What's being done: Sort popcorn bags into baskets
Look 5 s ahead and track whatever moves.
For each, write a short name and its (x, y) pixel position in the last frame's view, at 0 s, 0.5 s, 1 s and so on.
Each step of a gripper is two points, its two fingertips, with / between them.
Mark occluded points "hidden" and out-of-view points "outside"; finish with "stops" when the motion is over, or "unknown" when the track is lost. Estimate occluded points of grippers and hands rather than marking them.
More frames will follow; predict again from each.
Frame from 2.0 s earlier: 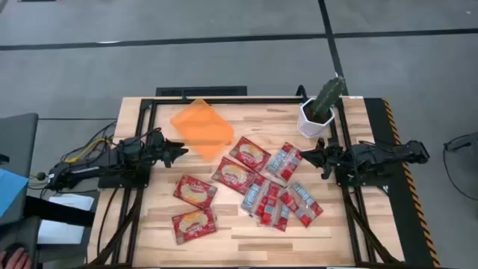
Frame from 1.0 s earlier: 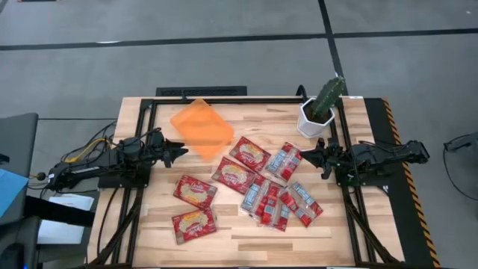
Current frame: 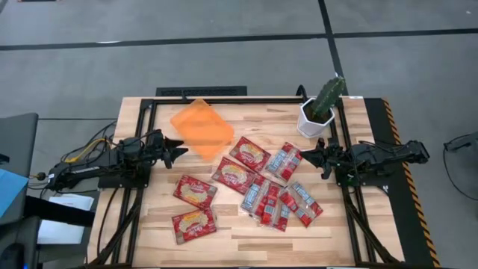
red popcorn bag: (195, 191) (195, 191) (195, 191) (195, 191) (195, 191) (195, 191) (195, 191) (195, 192) (195, 192) (195, 186) (197, 159)
robot's left gripper: (185, 142)/(188, 149) (178, 127)/(176, 132) (170, 117)/(164, 121) (181, 135)/(185, 141) (192, 154)/(194, 165) (193, 160)/(194, 173) (198, 166)/(195, 179) (201, 168)/(198, 181) (192, 178)/(189, 189) (190, 184)/(190, 185) (198, 180)/(198, 181)
robot's right gripper: (300, 154)/(300, 153) (302, 146)/(302, 145) (305, 140)/(304, 140) (325, 123)/(325, 122) (304, 140)/(304, 139) (300, 137)/(300, 136) (297, 147)/(298, 138) stops

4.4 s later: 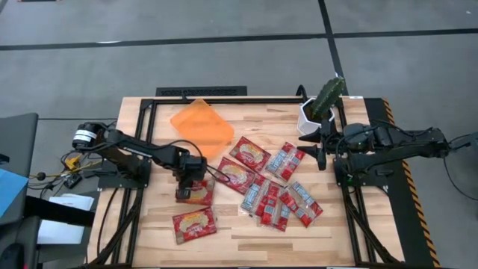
red popcorn bag: (195, 192) (196, 164) (198, 137) (198, 115) (195, 116) (195, 122) stops
robot's left gripper: (189, 184)/(189, 185) (197, 183)/(197, 183) (203, 134)/(203, 134) (187, 116)/(187, 116) (187, 116)/(187, 116) (183, 114)/(186, 116) (203, 118)/(207, 124) (232, 154)/(230, 164) (241, 160)/(238, 173) (237, 159)/(235, 171) (229, 167)/(228, 171)

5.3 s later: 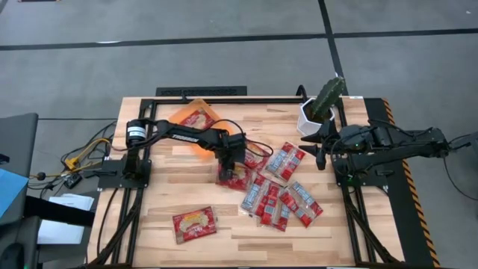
red popcorn bag: (235, 176) (237, 168) (240, 159) (240, 158) (240, 158) (240, 161) (235, 151) (214, 127) (209, 131) (204, 134) (203, 137)
robot's left gripper: (230, 169)/(230, 170) (248, 165)/(248, 165) (237, 134)/(237, 135) (248, 144)/(248, 152) (243, 146)/(243, 157) (241, 153)/(241, 154) (245, 144)/(245, 144) (212, 109)/(212, 109) (198, 111)/(198, 111) (202, 126)/(202, 126) (205, 128)/(205, 128)

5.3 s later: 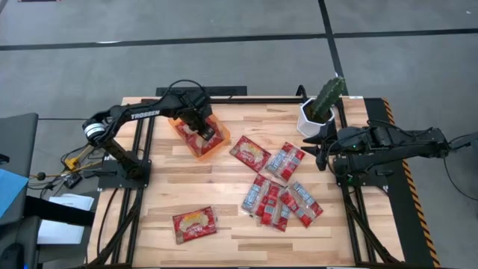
robot's left gripper: (205, 129)/(208, 132) (207, 126)/(212, 130) (246, 134)/(248, 144) (258, 131)/(256, 144) (257, 139)/(253, 150) (249, 147)/(248, 151) (250, 149)/(250, 149) (255, 140)/(255, 141) (256, 137)/(253, 148) (251, 143)/(248, 154) (245, 151)/(245, 152)

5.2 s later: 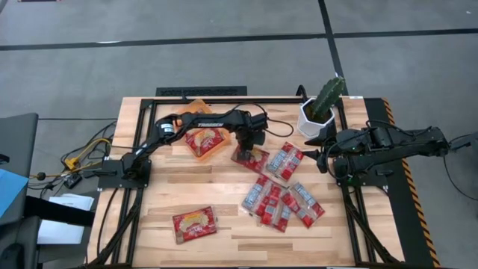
red popcorn bag: (250, 158) (252, 154) (254, 152) (255, 152) (254, 151) (254, 149) (248, 145) (235, 139) (213, 138) (199, 137) (197, 137)
robot's left gripper: (246, 151)/(246, 151) (254, 146)/(254, 146) (253, 135)/(253, 135) (260, 144)/(259, 156) (262, 151)/(258, 165) (256, 154)/(254, 163) (255, 158)/(255, 158) (240, 136)/(240, 136) (206, 118)/(206, 118) (212, 133)/(212, 133) (214, 132)/(215, 133)

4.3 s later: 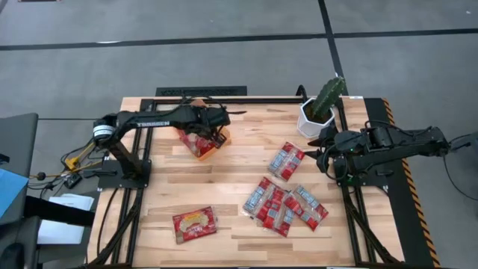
robot's left gripper: (211, 129)/(211, 129) (215, 130)/(215, 130) (212, 131)/(215, 134) (236, 138)/(241, 144) (260, 146)/(266, 151) (268, 153)/(274, 157) (270, 157)/(275, 160) (269, 159)/(274, 162) (271, 161)/(274, 164) stops
robot's right gripper: (304, 153)/(308, 144) (304, 153)/(308, 144) (304, 153)/(308, 144) (305, 154)/(309, 145) (309, 155)/(317, 153) (303, 158)/(311, 158) (294, 161)/(303, 161) (284, 159)/(292, 157) (280, 156)/(288, 154) (280, 155)/(287, 153) (289, 149)/(295, 148)

